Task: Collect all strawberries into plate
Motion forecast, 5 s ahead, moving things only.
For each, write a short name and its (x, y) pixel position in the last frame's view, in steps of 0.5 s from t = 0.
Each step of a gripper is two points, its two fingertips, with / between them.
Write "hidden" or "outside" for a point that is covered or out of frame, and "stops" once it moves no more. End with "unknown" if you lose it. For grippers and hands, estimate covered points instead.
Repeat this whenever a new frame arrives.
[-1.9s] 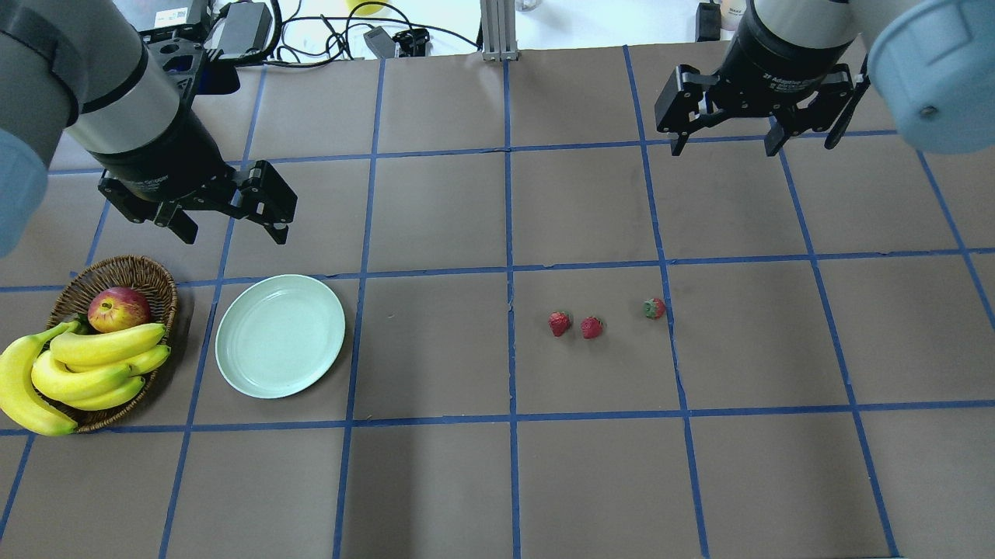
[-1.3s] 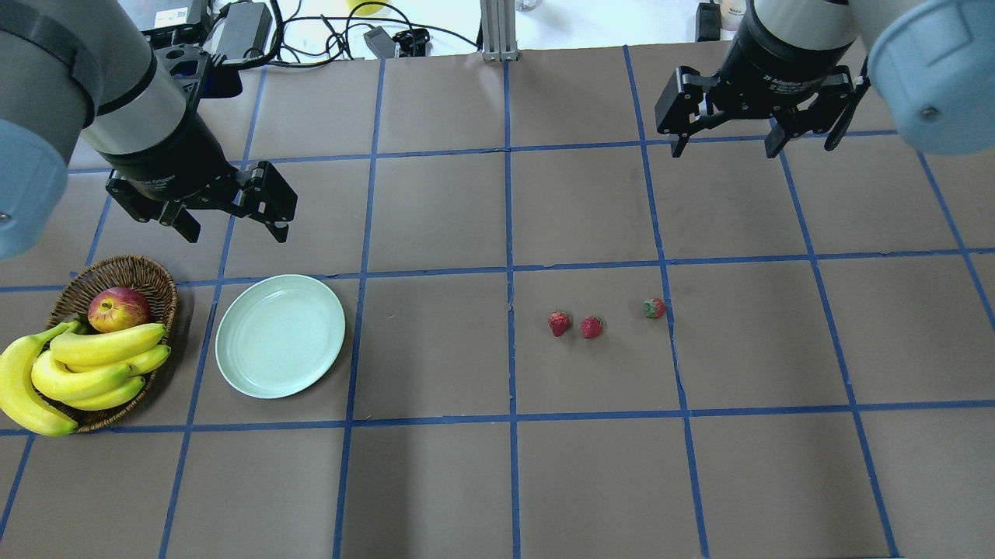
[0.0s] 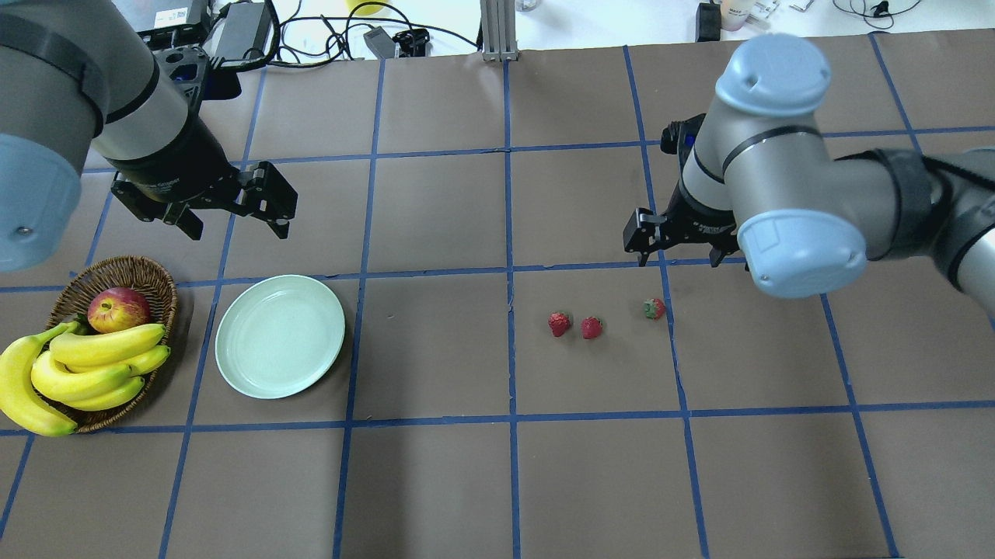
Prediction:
red strawberry: (655, 309) (655, 309) (655, 309) (655, 309) (646, 293) (623, 276) (521, 291) (476, 309) (471, 319) stops
robot's left gripper: (204, 234)/(283, 232) (212, 239)/(289, 237) (212, 242)/(290, 241) (210, 245)/(289, 245) (191, 222)/(273, 221) stops
robot's right gripper: (644, 256)/(711, 257) (632, 296)/(691, 297) (631, 300)/(687, 301) (633, 305)/(678, 306) (643, 302)/(665, 303) (611, 273)/(632, 275) (510, 283)/(530, 290) (465, 304)/(484, 312) (458, 298)/(508, 314) (509, 286)/(565, 297) (529, 309)/(583, 321)

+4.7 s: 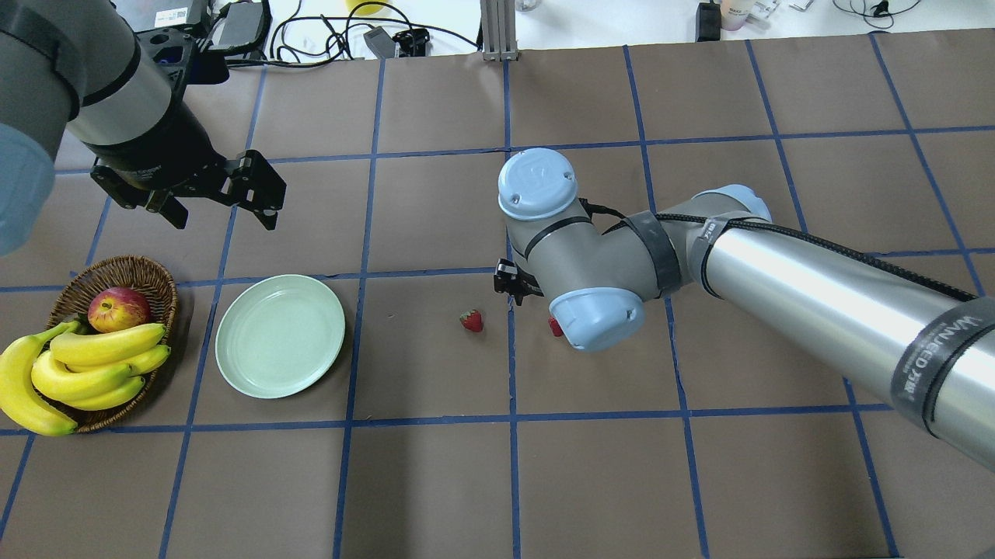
red strawberry: (560, 323) (560, 323) (560, 323) (557, 322) (544, 314) (503, 304) (463, 315) (440, 327) stops
robot's right gripper: (523, 299)/(579, 310) (527, 309)/(581, 321) (526, 311)/(576, 322) (537, 319)/(569, 326) (540, 314)/(559, 317) (495, 297)/(514, 304) (449, 312)/(466, 323) (433, 319)/(449, 332) (420, 307)/(457, 337) (444, 296)/(495, 322) (518, 307)/(574, 319)

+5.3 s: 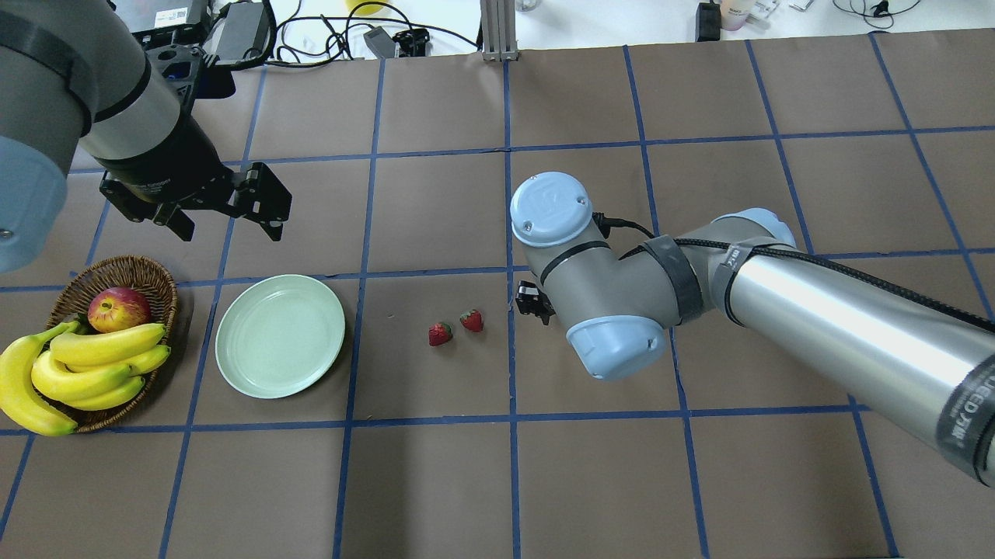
red strawberry: hidden hidden hidden hidden (501, 293) (427, 285) (407, 314) (409, 322) stops
robot's left gripper: (196, 235)/(277, 234) (195, 235)/(276, 234) (195, 235)/(276, 234) (194, 235)/(276, 235) (194, 234)/(275, 234) (194, 235)/(275, 235) (193, 234)/(275, 234) (193, 234)/(275, 234) (194, 235)/(275, 235) (196, 246)/(277, 246) (222, 277)/(297, 275)
robot's right gripper: (550, 319)/(603, 325) (565, 329)/(611, 334) (578, 329)/(597, 332) (554, 302)/(574, 307) (492, 291)/(510, 301) (420, 280)/(435, 293) (403, 308)/(416, 322) (396, 315)/(417, 338) (389, 297)/(429, 336) (465, 260)/(521, 286) (573, 214)/(646, 225)

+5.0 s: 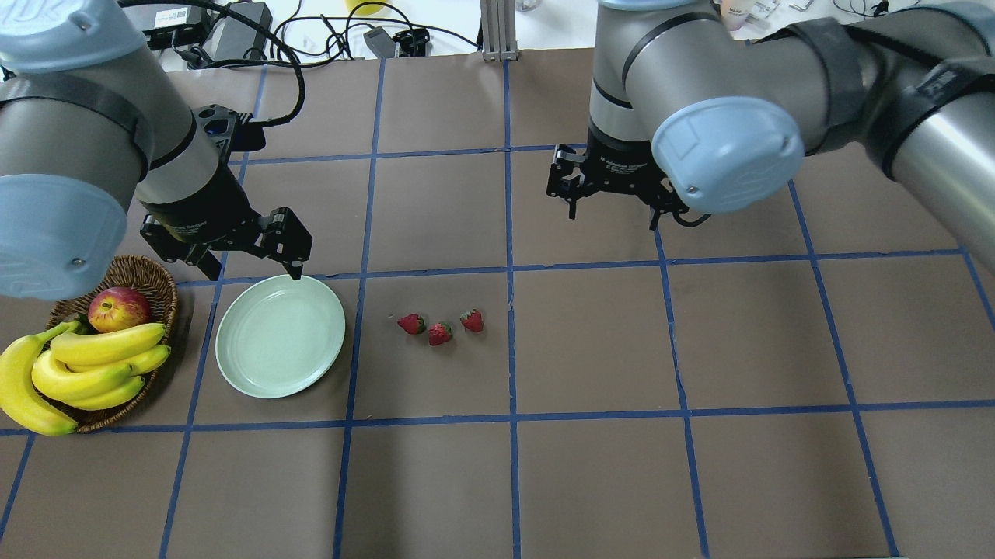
red strawberry: (410, 325) (410, 325) (410, 325) (410, 325) (410, 325) (410, 325) (410, 325) (391, 310) (338, 295) (284, 299) (255, 311)
robot's left gripper: (222, 277)/(297, 275) (258, 311)/(328, 290) (314, 316)/(372, 283) (344, 319)/(394, 282) (377, 333)/(419, 294) (388, 336)/(427, 299) (396, 339)/(428, 309) (401, 327)/(416, 314) (337, 299)/(355, 288) (266, 307)/(287, 300) (251, 316)/(272, 311)
robot's right gripper: (573, 214)/(646, 225) (597, 182)/(682, 188) (610, 175)/(698, 168) (673, 139)/(762, 131) (662, 145)/(750, 141) (658, 155)/(745, 147) (726, 114)/(820, 113) (641, 134)/(730, 130) (676, 115)/(765, 114) (681, 141)/(770, 141) (684, 150)/(774, 149)

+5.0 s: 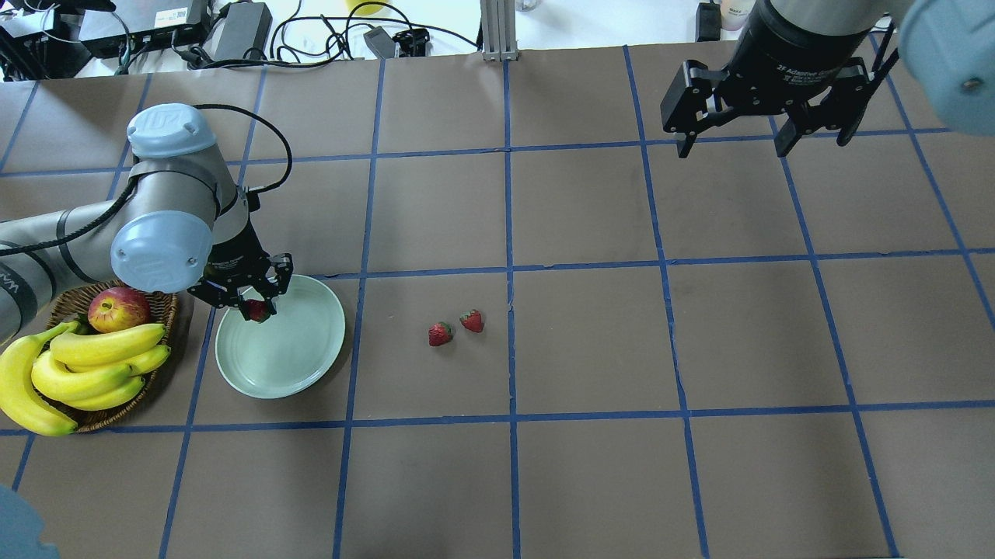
red strawberry: (440, 332) (440, 332) (440, 332) (440, 332) (440, 332) (440, 332) (440, 332) (438, 333) (435, 333) (408, 304) (322, 287)
robot's left gripper: (251, 316)/(272, 311) (238, 319)/(284, 308) (258, 311)/(316, 293) (323, 317)/(378, 291) (369, 324)/(419, 294) (392, 345)/(441, 314) (401, 352)/(450, 321) (404, 354)/(450, 324) (424, 350)/(452, 330) (407, 316)/(426, 304) (313, 289)/(336, 280)

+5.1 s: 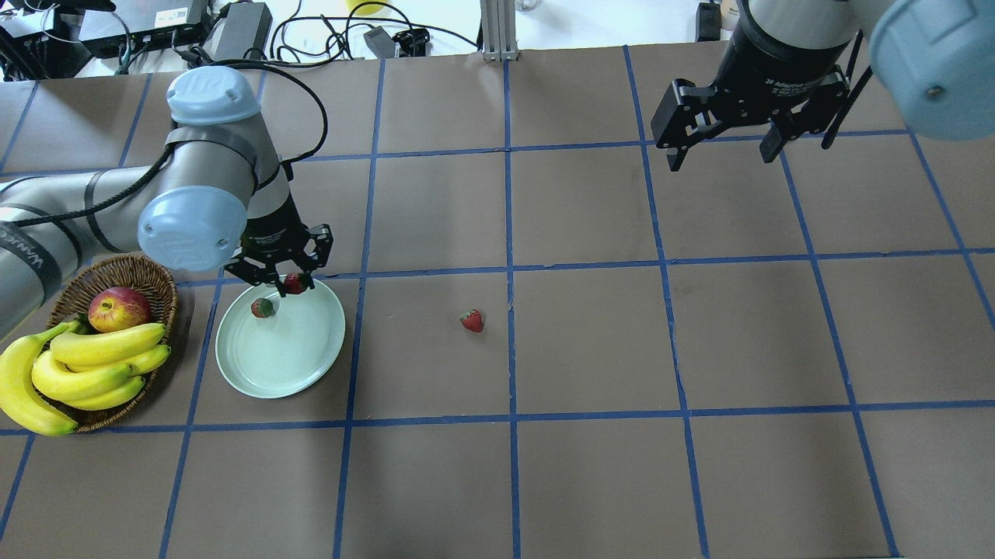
red strawberry: (471, 321) (471, 321) (471, 321) (471, 321) (471, 321) (470, 320) (468, 318) (466, 316) (423, 312) (349, 308) (276, 303)
red strawberry: (295, 283) (263, 299) (319, 306) (316, 303) hidden hidden hidden hidden hidden hidden (316, 301)
robot's left gripper: (283, 294)/(308, 286) (240, 309)/(273, 301) (238, 302)/(300, 284) (301, 286)/(356, 257) (391, 287)/(438, 250) (428, 317)/(472, 282) (449, 328)/(486, 296) (460, 322)/(474, 310) (440, 297)/(454, 285) (361, 260)/(379, 250) (265, 282)/(285, 276)

